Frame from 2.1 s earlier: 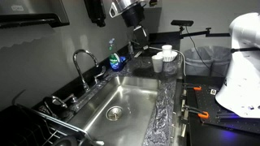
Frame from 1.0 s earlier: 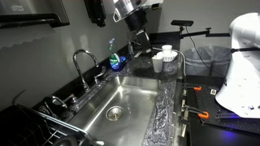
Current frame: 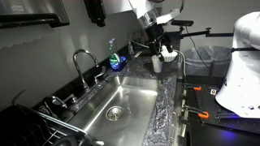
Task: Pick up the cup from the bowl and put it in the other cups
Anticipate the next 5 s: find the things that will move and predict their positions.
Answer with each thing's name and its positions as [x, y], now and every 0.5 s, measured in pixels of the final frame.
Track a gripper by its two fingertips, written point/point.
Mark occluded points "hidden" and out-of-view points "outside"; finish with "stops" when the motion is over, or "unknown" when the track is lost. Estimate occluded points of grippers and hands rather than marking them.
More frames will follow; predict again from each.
gripper: [170, 53]/[162, 61] [177, 53]/[164, 61] [185, 49]/[171, 56] [187, 49]/[172, 56] [182, 51]/[167, 56] [181, 51]/[166, 54] [184, 47]/[172, 48] [184, 47]/[172, 48] [182, 48]/[172, 48] [178, 49]/[172, 47] [175, 49]/[171, 47]

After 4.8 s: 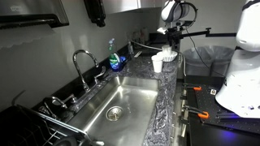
white foam cup: [167, 52] [166, 52] [166, 52] [164, 51] [160, 46] [156, 42] [156, 43] [158, 43] [157, 44] [155, 46] [156, 49]
gripper: [176, 48]/[171, 46] [172, 51]/[169, 49] [169, 51]/[166, 50] [166, 48]/[166, 47] [164, 42]/[164, 41] [159, 40]/[159, 40] [160, 40]/[160, 40] [164, 40]/[163, 39] [163, 40]/[162, 40] [160, 42]/[159, 42] [162, 46]/[161, 46]

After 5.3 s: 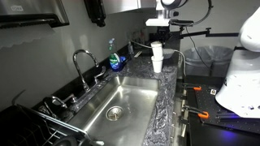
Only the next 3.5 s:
white foam cup: [157, 51] [156, 54] [154, 57] [156, 59] [157, 60] [157, 60] stops
gripper: [163, 47]/[162, 47] [162, 50]/[161, 50] [159, 53]/[158, 53] [160, 55]/[159, 55] [162, 56]/[161, 56] [164, 57]/[160, 56] [167, 55]/[158, 53] [168, 51]/[157, 48]

